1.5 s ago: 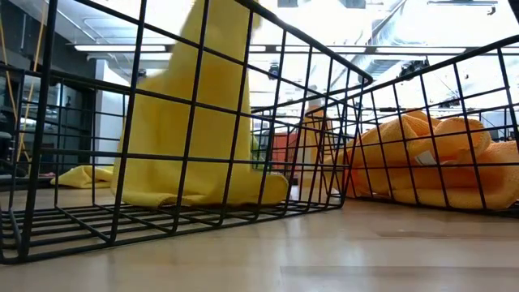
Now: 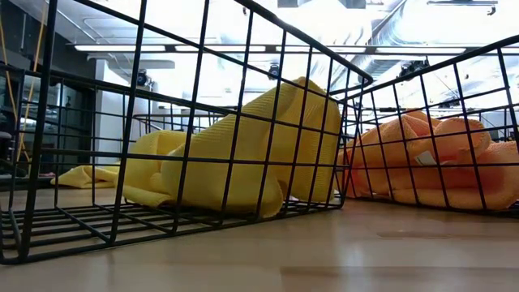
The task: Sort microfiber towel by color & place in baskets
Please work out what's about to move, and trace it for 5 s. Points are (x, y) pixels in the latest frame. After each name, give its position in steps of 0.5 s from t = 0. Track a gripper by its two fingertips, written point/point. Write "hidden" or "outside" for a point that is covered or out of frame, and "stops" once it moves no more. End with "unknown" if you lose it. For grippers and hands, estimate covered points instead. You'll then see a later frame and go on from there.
green microfiber towel: hidden hidden hidden hidden (228, 54) (217, 91) (204, 138) hidden hidden hidden hidden
robot's left gripper: outside outside outside outside outside outside outside outside (165, 71)/(181, 67) (118, 141)/(138, 142) (121, 163)/(141, 163)
robot's right gripper: outside outside outside outside outside (221, 114)/(223, 115) (211, 124)/(226, 133) (240, 61)/(263, 79) (295, 25)/(316, 39) (300, 30)/(321, 42) (300, 29)/(322, 43)

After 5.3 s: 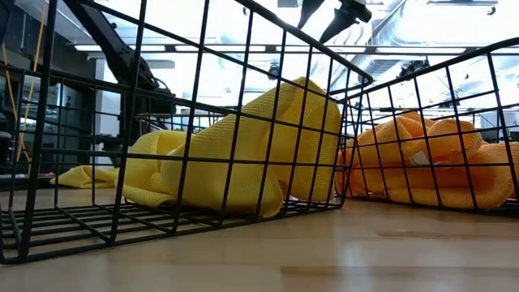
yellow microfiber towel: (101, 177) (134, 160) (170, 31) hidden (219, 24) (183, 78) (181, 100) (188, 112) (193, 119) stops
robot's left gripper: (121, 174)/(139, 175) (144, 126)/(145, 126) outside outside outside outside (220, 8)/(220, 8) (218, 40)/(213, 21) (209, 23)/outside (177, 32)/(177, 15) (160, 35)/(160, 34)
robot's right gripper: (300, 29)/(322, 43) (300, 29)/(321, 43) (294, 23)/(316, 37) (301, 27)/(322, 36) (322, 23)/(340, 28) outside/(351, 10) outside outside outside/(405, 7) outside/(406, 4) outside

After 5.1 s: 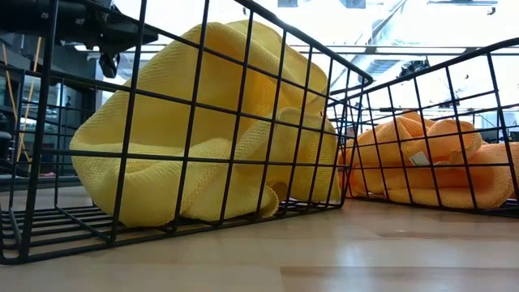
robot's left gripper: (157, 36)/(157, 36) (150, 25)/(150, 25) (147, 18)/(147, 18) (141, 33)/(141, 33) (125, 38)/(125, 38) (125, 34)/(125, 34) (120, 61)/(120, 61) (115, 62)/(115, 62) stops
robot's right gripper: outside outside outside outside outside outside outside outside outside (390, 11)/(390, 11) (417, 16)/(417, 16)

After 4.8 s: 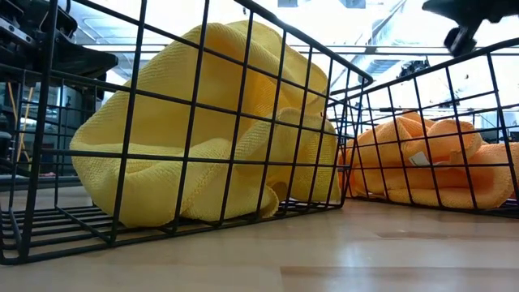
robot's right gripper: (422, 10)/(422, 10) (416, 41)/(416, 41) (416, 78)/(416, 78) stops

